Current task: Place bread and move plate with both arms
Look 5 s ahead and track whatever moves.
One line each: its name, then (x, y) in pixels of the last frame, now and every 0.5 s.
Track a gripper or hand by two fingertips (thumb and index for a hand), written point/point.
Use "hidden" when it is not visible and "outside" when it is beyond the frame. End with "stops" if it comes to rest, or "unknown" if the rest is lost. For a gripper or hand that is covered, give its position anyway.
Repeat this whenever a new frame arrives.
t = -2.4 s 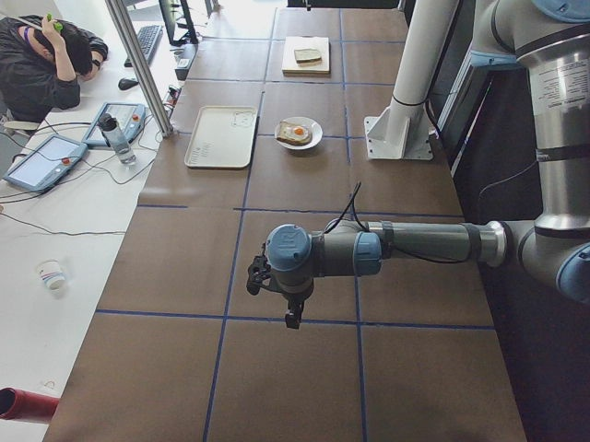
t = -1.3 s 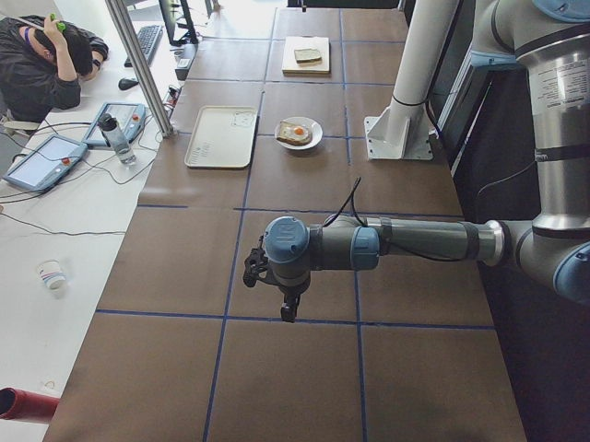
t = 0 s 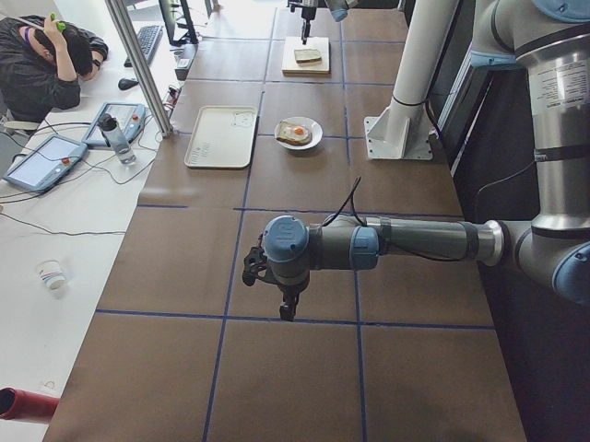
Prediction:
plain bread slice: (308, 55) (308, 55) (308, 55) (308, 55) (308, 56) (309, 57) (309, 56) (301, 53) (292, 61) (285, 81) (277, 101)
hand on the left: (49, 17)/(58, 21) (49, 17)/(59, 21) (50, 17)/(59, 21) (50, 18)/(59, 23) (54, 25)/(65, 32) (58, 31)/(70, 41) (61, 34)/(73, 44) (59, 36)/(71, 46) (53, 38)/(66, 48) (43, 40)/(59, 49) (34, 41)/(52, 50)
robot's right gripper: (302, 40)/(301, 36) (308, 45)/(307, 42) (310, 48)/(309, 44) (310, 49)/(309, 46) (310, 48)/(310, 48) (311, 48)/(311, 48) (311, 44)/(311, 44) (307, 36)/(307, 36) (291, 38)/(291, 38) (275, 57)/(275, 57) (276, 79)/(276, 79)

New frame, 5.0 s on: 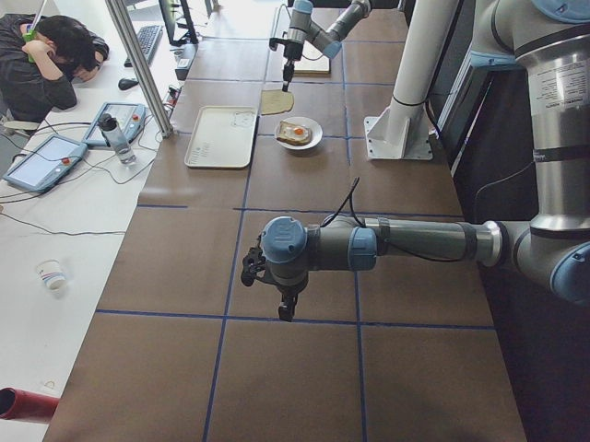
plain bread slice: (277, 102) (286, 113) (295, 123) (300, 129) stops
robot's left gripper: (291, 313)/(299, 280) (291, 313)/(299, 281) (291, 314)/(299, 281) (291, 313)/(299, 281) (291, 313)/(299, 280) (281, 306)/(291, 274) (255, 287)/(270, 257) (242, 272)/(256, 242) (246, 244)/(257, 217) (270, 204)/(272, 178) (286, 172)/(283, 148)
robot's right gripper: (277, 80)/(277, 81) (291, 103)/(292, 103) (300, 112)/(300, 112) (301, 113)/(301, 113) (298, 113)/(299, 113) (285, 99)/(289, 95) (268, 60)/(270, 53) (271, 22)/(268, 14) outside outside outside

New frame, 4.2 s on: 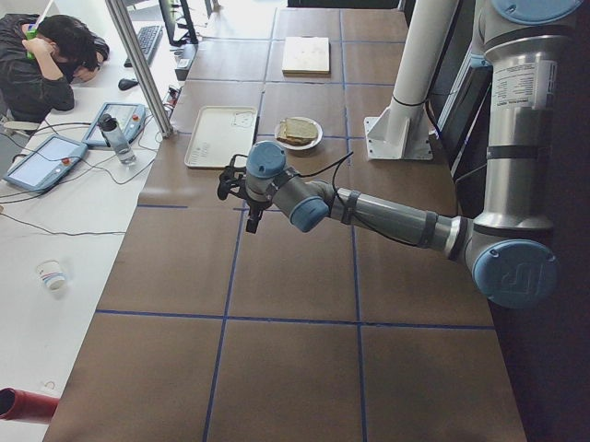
plain bread slice: (300, 129) (300, 129) (300, 129) (300, 129) (300, 129) (300, 129) (300, 129) (300, 128) (299, 127) (298, 126) (288, 123)
white round plate: (298, 134) (298, 134) (298, 134) (298, 134) (298, 134) (298, 134) (298, 134) (298, 133) (298, 132) (296, 131) (287, 128)
toast with fried egg: (294, 133) (294, 133) (294, 133) (294, 133) (294, 133) (294, 133) (294, 133) (294, 132) (294, 132) (293, 131) (283, 128)
hand on the left: (33, 39)/(53, 48) (37, 40)/(55, 49) (40, 41)/(57, 50) (43, 42)/(59, 51) (44, 39)/(60, 49) (45, 36)/(61, 45) (46, 33)/(62, 41) (50, 35)/(65, 44) (55, 36)/(69, 47) (57, 36)/(71, 46) (61, 36)/(75, 47)
robot's left gripper: (253, 229)/(261, 202) (277, 192)/(277, 166) (290, 163)/(287, 139) (299, 151)/(296, 129) (309, 150)/(306, 129) (308, 147)/(306, 133) (306, 148)/(305, 137) (305, 149)/(304, 141) (305, 150)/(304, 144) (304, 146)/(304, 144) (296, 138)/(296, 137)

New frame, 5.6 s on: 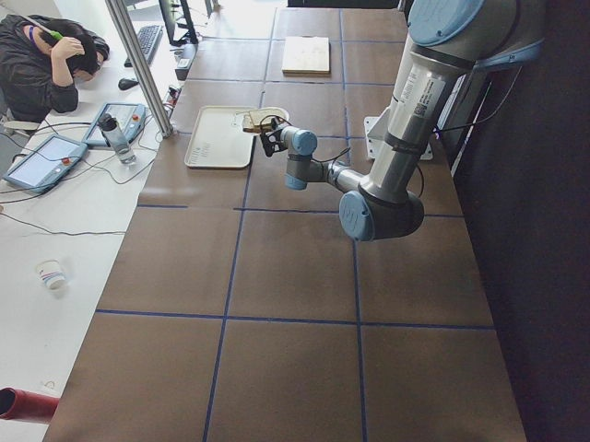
plain bread slice: (265, 117) (233, 117) (216, 118) (214, 121) (216, 124) (217, 126) stops
white round plate: (266, 122) (234, 122) (217, 123) (214, 126) (215, 129) (216, 132) stops
toast with fried egg: (261, 122) (229, 122) (213, 124) (210, 127) (211, 129) stops
stick with green handle: (33, 23) (34, 23) (35, 24) (37, 25) (40, 27) stops
hand on the left: (67, 38)/(81, 48) (66, 32)/(78, 43) (66, 29)/(77, 39) (69, 30)/(79, 40) (73, 35)/(85, 45) (78, 40)/(90, 50) (79, 41)/(92, 52) (76, 38)/(88, 49) stops
robot's left gripper: (273, 132)/(273, 131) (242, 130)/(241, 129) (225, 128)/(224, 127) (224, 132)/(224, 131) (228, 140)/(226, 136) (231, 154)/(223, 134) (220, 165)/(213, 142) (212, 194)/(213, 169) (205, 234)/(214, 208) (197, 277)/(214, 250) (238, 322)/(251, 289)

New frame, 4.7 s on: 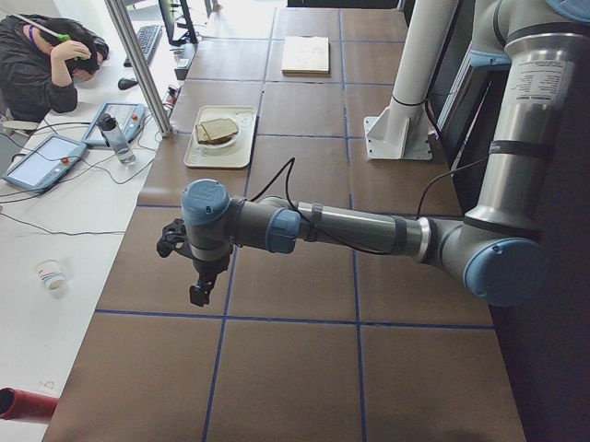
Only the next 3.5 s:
hand on the left: (75, 41)/(88, 52) (73, 33)/(86, 45) (72, 25)/(83, 38) (72, 31)/(83, 42) (72, 36)/(83, 47) stops
robot's left gripper: (208, 302)/(225, 271) (263, 329)/(272, 295) (273, 331)/(279, 296) (272, 334)/(278, 299) stops

